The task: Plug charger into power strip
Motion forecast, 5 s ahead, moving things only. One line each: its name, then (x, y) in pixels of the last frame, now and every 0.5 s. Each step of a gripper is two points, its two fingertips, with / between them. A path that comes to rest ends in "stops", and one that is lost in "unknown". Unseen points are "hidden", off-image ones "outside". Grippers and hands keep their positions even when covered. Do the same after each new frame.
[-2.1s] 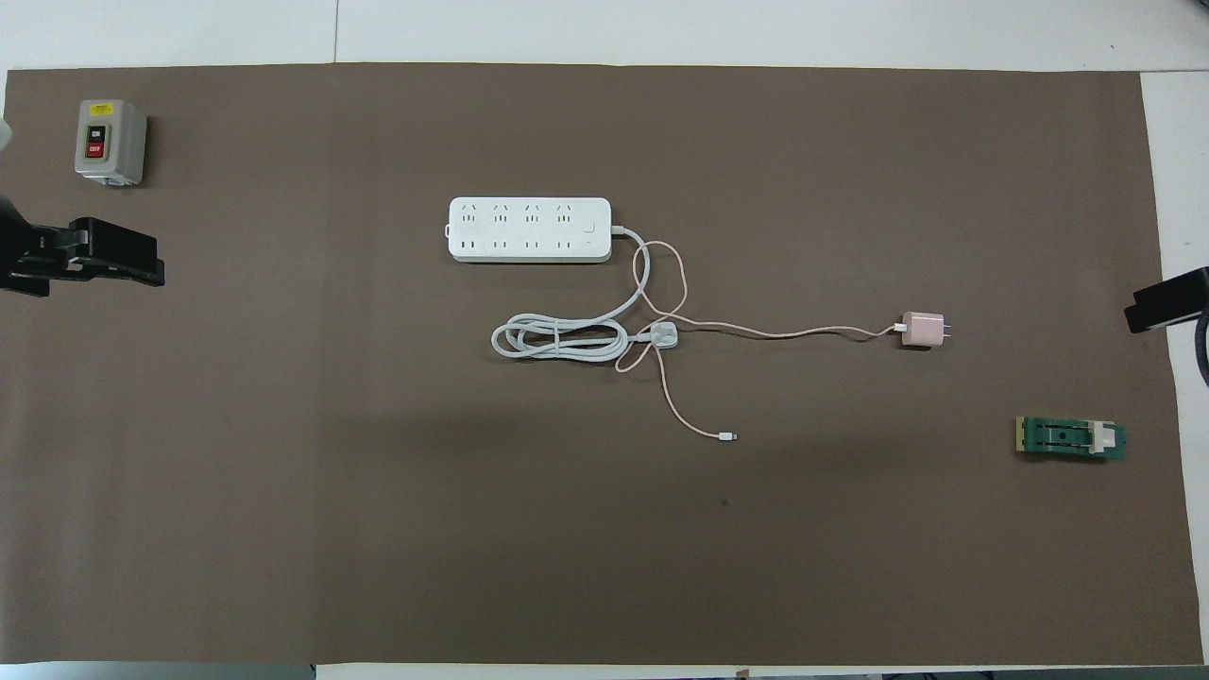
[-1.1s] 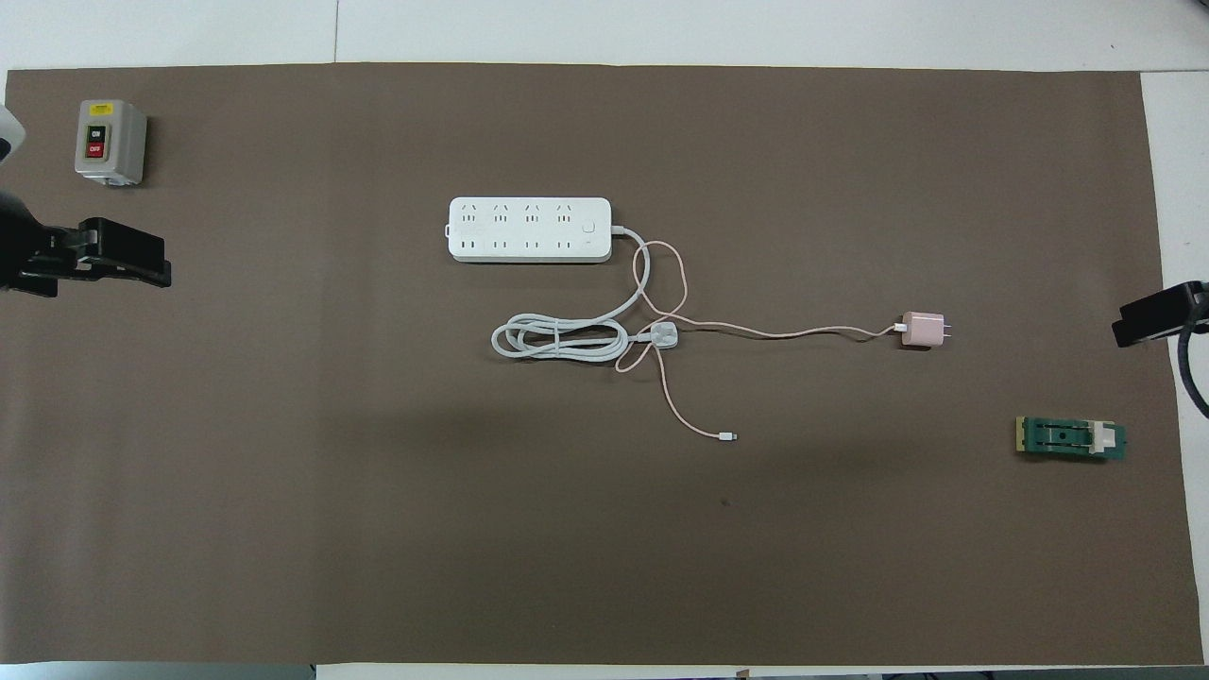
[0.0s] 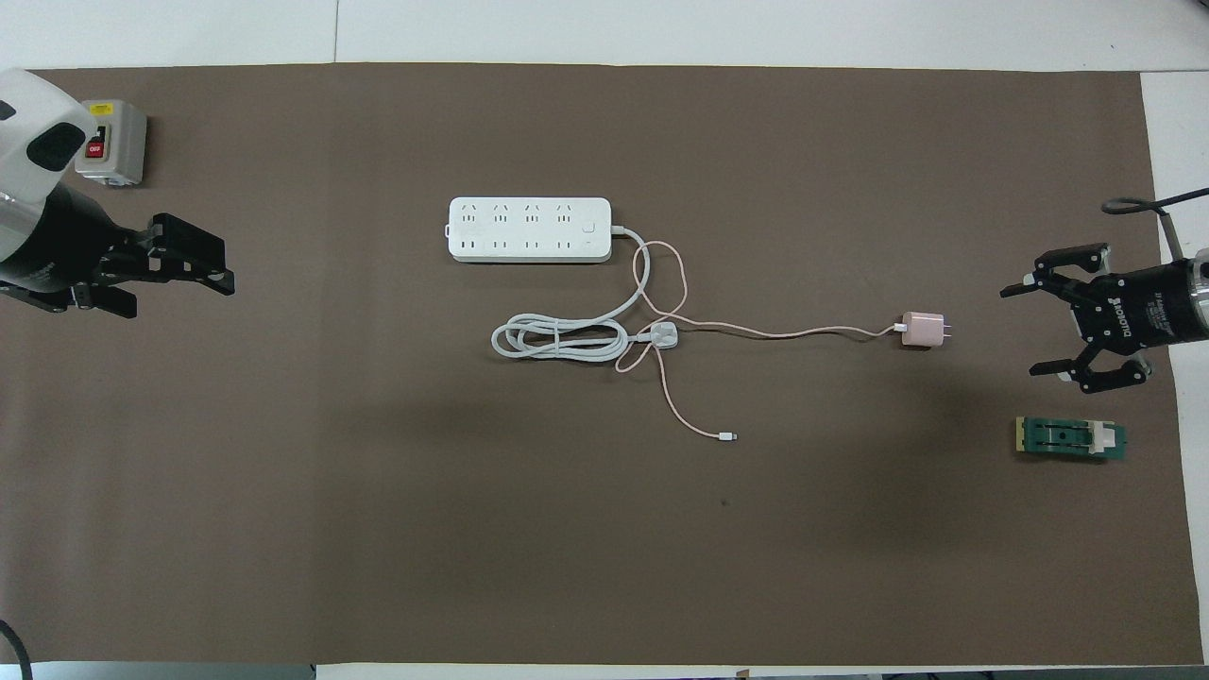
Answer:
pink charger: (922, 329) (922, 329) (922, 329) (922, 329) (921, 328) (919, 327) (883, 295) (783, 265) (658, 268) (591, 255) (536, 236)
robot's left gripper: (225, 283)/(133, 306) (257, 268)/(183, 295) (319, 231)/(276, 264) (349, 167)/(352, 217) (416, 167)/(437, 198) (443, 177)/(465, 202) (498, 201)/(509, 232) (507, 203)/(516, 236) (506, 198)/(515, 232) stops
robot's right gripper: (1031, 365)/(1004, 294) (969, 371)/(959, 303) (947, 368)/(941, 302) (936, 369)/(932, 305) (924, 362)/(921, 302) (913, 344)/(912, 309) (886, 321)/(883, 285) (786, 287)/(782, 246) (655, 291)/(651, 249) (578, 282)/(575, 239) (523, 266)/(520, 223)

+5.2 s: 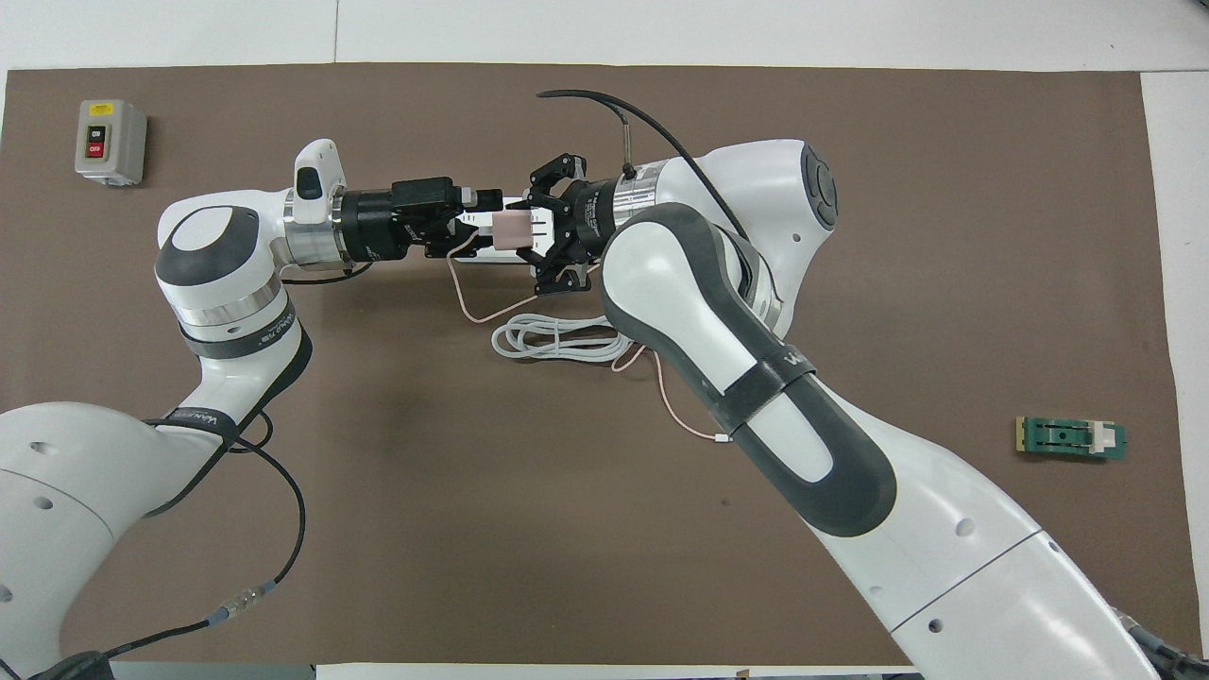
pink charger: (512, 229) (503, 225) (502, 225) (479, 227) (438, 229) (273, 253) (163, 242) (107, 240) (65, 239) (37, 230) (126, 197)
robot's left gripper: (499, 198)/(509, 230) (489, 203)/(501, 235) (491, 212)/(500, 235) (486, 228)/(489, 238) (437, 231)/(438, 241) (266, 252)/(258, 265) (163, 240)/(145, 253) (93, 248)/(74, 254) (66, 240)/(43, 252) (26, 234)/(2, 249) (115, 185)/(93, 210)
robot's right gripper: (517, 253)/(515, 211) (508, 250)/(505, 208) (507, 249)/(505, 207) (498, 250)/(495, 208) (529, 254)/(528, 177) (644, 233)/(636, 155) (778, 250)/(740, 176) (946, 262)/(874, 224) (1092, 253)/(1001, 254) (1135, 310)/(1037, 317) (1180, 302)/(1078, 314)

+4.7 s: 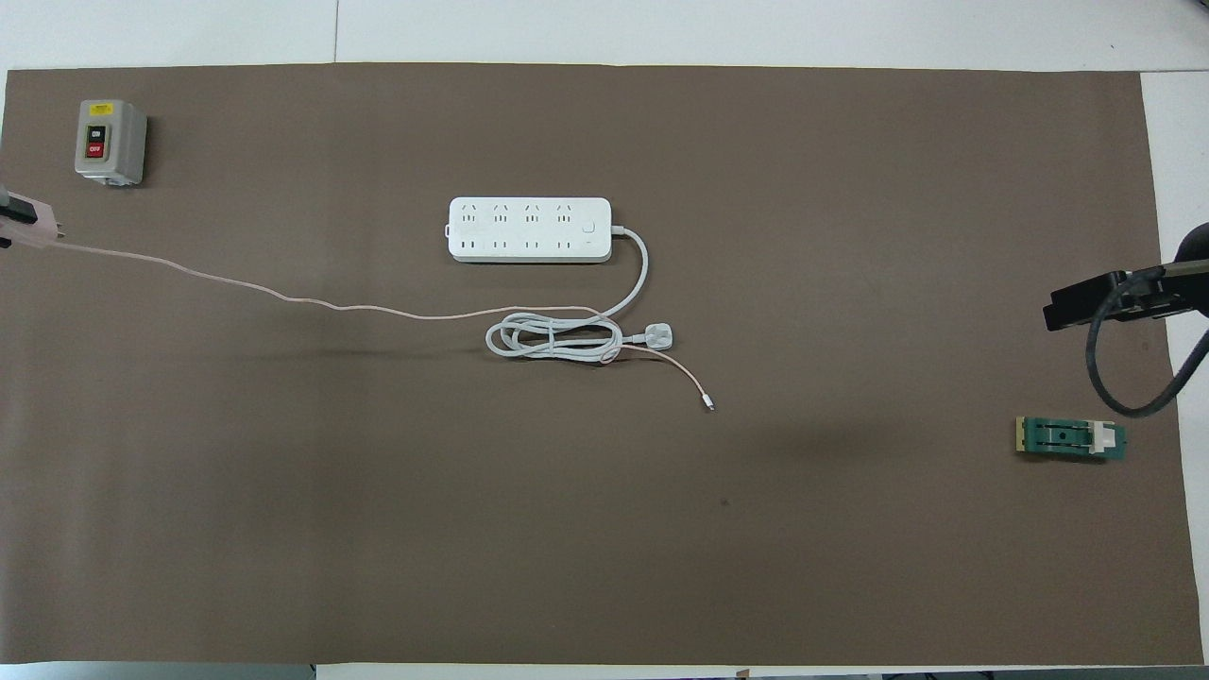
pink charger: (26, 221) (180, 184) (364, 193) (435, 202) (452, 206) (457, 214) (455, 219) (455, 227) stops
robot's left gripper: (24, 214)/(1, 235) (195, 172)/(176, 199) (365, 181)/(355, 209) (446, 187)/(443, 213) (453, 187)/(453, 212) (455, 201)/(455, 225) (459, 207)/(458, 231) (460, 214)/(458, 237) stops
robot's right gripper: (1153, 305)/(1054, 316) (1193, 309)/(1088, 320) (1195, 313)/(1091, 325) (1206, 332)/(1099, 344) stops

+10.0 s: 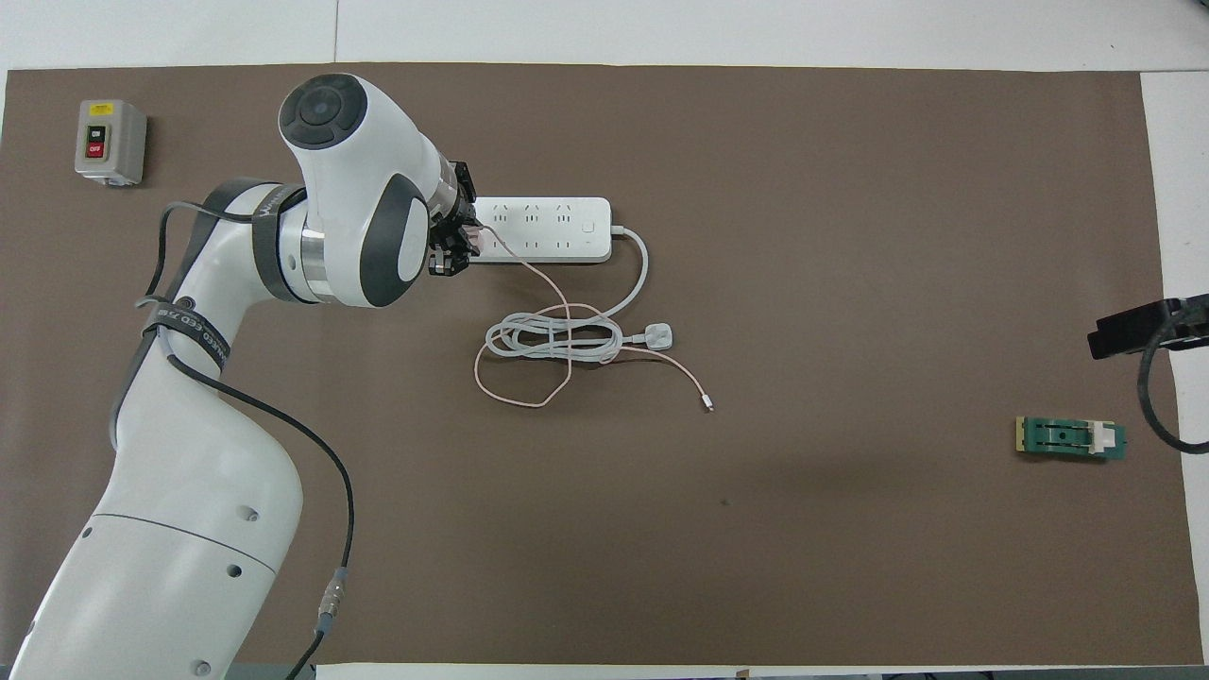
robot's left gripper: (475, 227)/(472, 249) (474, 227)/(472, 249) (431, 164)/(425, 233) (327, 108)/(295, 180) (214, 94)/(156, 152) (46, 131)/outside (23, 148)/outside (3, 186)/outside (59, 270)/outside (95, 276)/outside (109, 295)/(6, 317)

